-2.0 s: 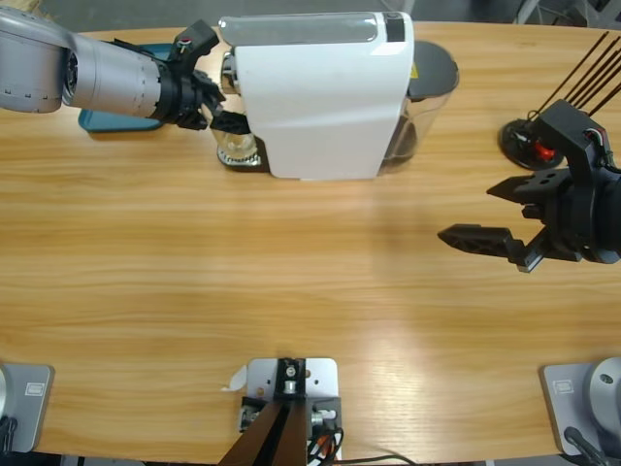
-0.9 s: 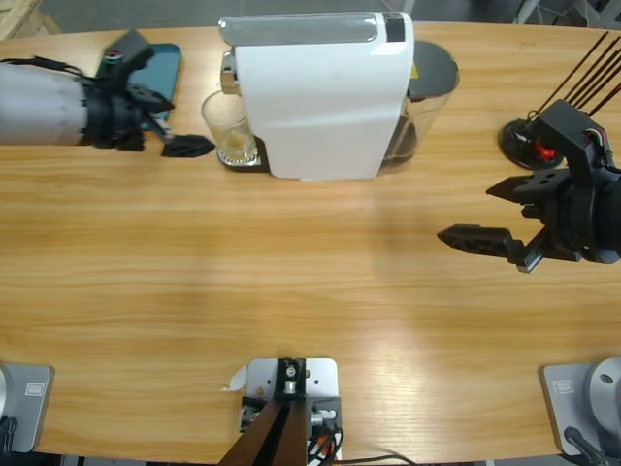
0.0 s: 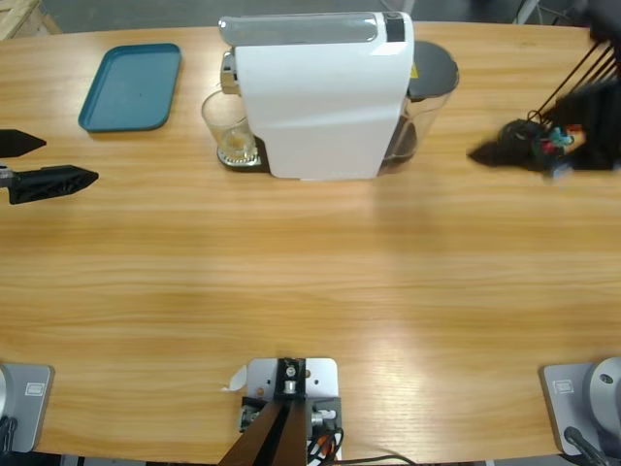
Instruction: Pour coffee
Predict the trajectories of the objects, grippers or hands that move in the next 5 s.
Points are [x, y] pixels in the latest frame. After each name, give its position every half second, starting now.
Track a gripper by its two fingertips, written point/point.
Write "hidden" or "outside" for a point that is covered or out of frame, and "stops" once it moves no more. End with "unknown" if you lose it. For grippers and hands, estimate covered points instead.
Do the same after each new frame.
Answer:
robot's left gripper: [17, 141]/[66, 176] [17, 139]/[67, 173] [20, 140]/[70, 174] [25, 142]/[75, 176] [25, 143]/[75, 176] [28, 144]/[78, 177] [28, 144]/[78, 177] [28, 144]/[78, 177] [31, 146]/[80, 179] [38, 143]/[88, 176] [75, 137]/[110, 185]
robot's right gripper: [488, 154]/[552, 117] [476, 31]/[476, 31] outside outside outside outside outside [404, 2]/[404, 2] [382, 8]/outside [431, 22]/outside [439, 151]/[486, 108]

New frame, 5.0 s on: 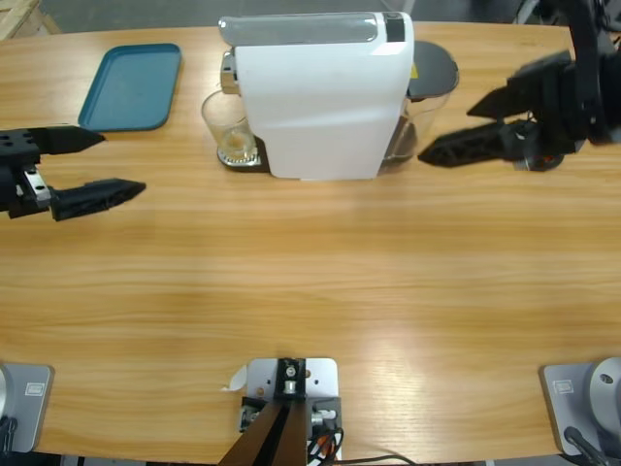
robot's left gripper: [75, 137]/[110, 185] [92, 157]/[120, 207] [87, 155]/[117, 206] [59, 144]/[98, 192] [59, 144]/[98, 191] [58, 142]/[98, 189] [59, 142]/[98, 190] [62, 144]/[101, 192] [63, 144]/[102, 191] [64, 145]/[103, 192] [69, 146]/[107, 193]
robot's right gripper: [439, 151]/[486, 108] [453, 218]/[490, 167] [444, 220]/[479, 168] [443, 226]/[478, 174] [440, 225]/[476, 173] [442, 230]/[476, 175] stops

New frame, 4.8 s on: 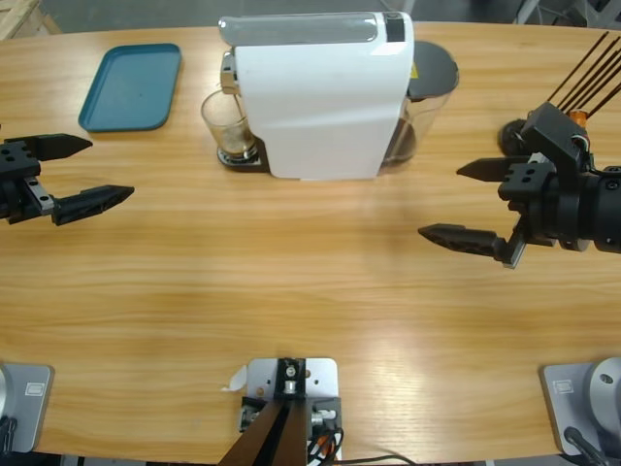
robot's left gripper: [66, 145]/[105, 192] [70, 147]/[108, 194] [70, 146]/[108, 193] [58, 142]/[97, 191] [53, 140]/[92, 189] stops

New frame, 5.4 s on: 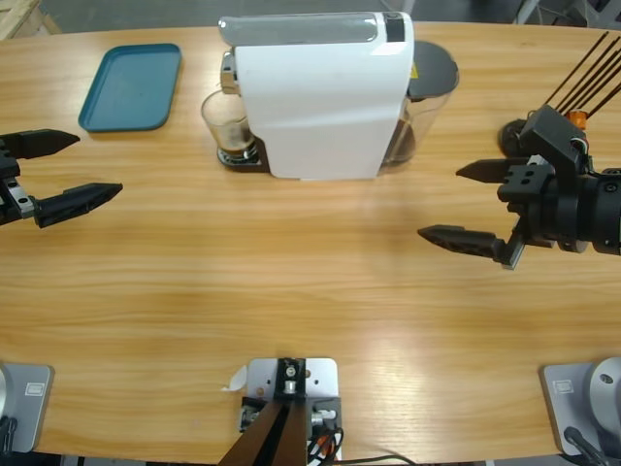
clear glass cup: [230, 126] [230, 126] [230, 126] [230, 126] [230, 126] [230, 126] [230, 126] [230, 127] [231, 127] [231, 128] [202, 116]
robot's left gripper: [51, 141]/[91, 190] [51, 141]/[91, 190] [51, 139]/[91, 188] [51, 139]/[91, 188] [51, 139]/[91, 188] [92, 125]/[131, 170] [172, 105]/[206, 144] [202, 109]/[233, 146] [213, 109]/[239, 139] [225, 120]/[229, 124] [218, 123]/[221, 127]

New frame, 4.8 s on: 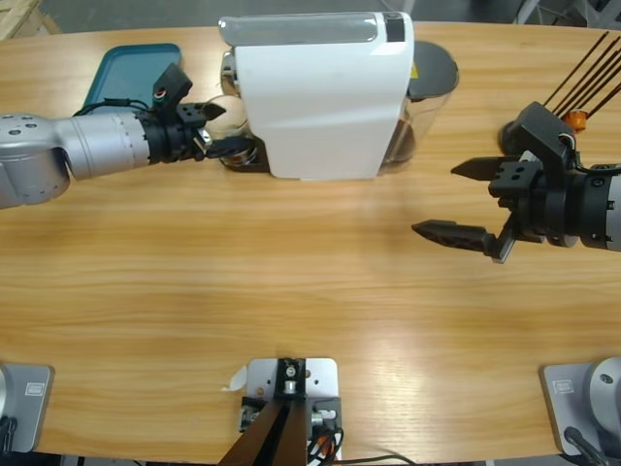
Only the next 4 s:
clear glass cup: [230, 130] [161, 95] [120, 77] [98, 70] [107, 71] [110, 78] [112, 85] stops
robot's left gripper: [224, 123]/[227, 127] [184, 109]/[188, 112] [82, 59]/[88, 61] [88, 67]/[94, 68] [95, 69]/[107, 70] [92, 82]/[123, 86] [85, 87]/[128, 92] outside/[45, 82] [68, 192]/[86, 246]
robot's right gripper: [434, 231]/[470, 173] [434, 231]/[470, 173] [434, 231]/[470, 173] [433, 231]/[470, 173] [433, 231]/[470, 174] [433, 231]/[470, 174] [433, 231]/[470, 174] [433, 231]/[469, 174] [420, 265]/[449, 196]

